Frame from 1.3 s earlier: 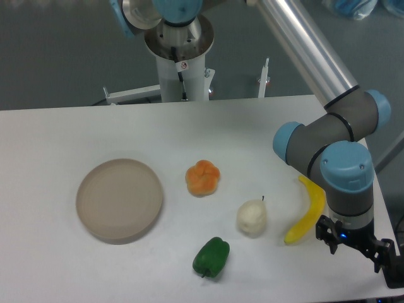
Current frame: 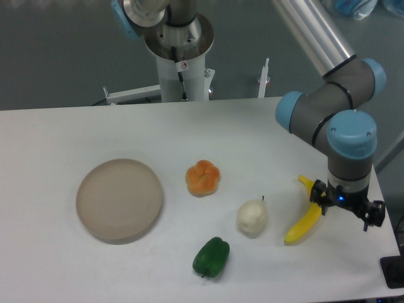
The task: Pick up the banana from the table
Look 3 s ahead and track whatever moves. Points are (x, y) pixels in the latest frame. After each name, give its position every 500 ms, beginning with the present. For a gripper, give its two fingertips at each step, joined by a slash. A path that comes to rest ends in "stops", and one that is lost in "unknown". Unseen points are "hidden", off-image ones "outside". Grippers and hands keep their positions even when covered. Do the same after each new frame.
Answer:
yellow banana: (309, 212) (309, 212) (309, 212) (309, 212) (309, 212) (310, 214) (323, 216)
gripper: (365, 222)/(327, 208) (355, 208)/(319, 195) (346, 206)/(312, 194) (336, 211)/(303, 199) (329, 214)/(305, 205) (322, 213)/(311, 209) (335, 212)/(325, 208)

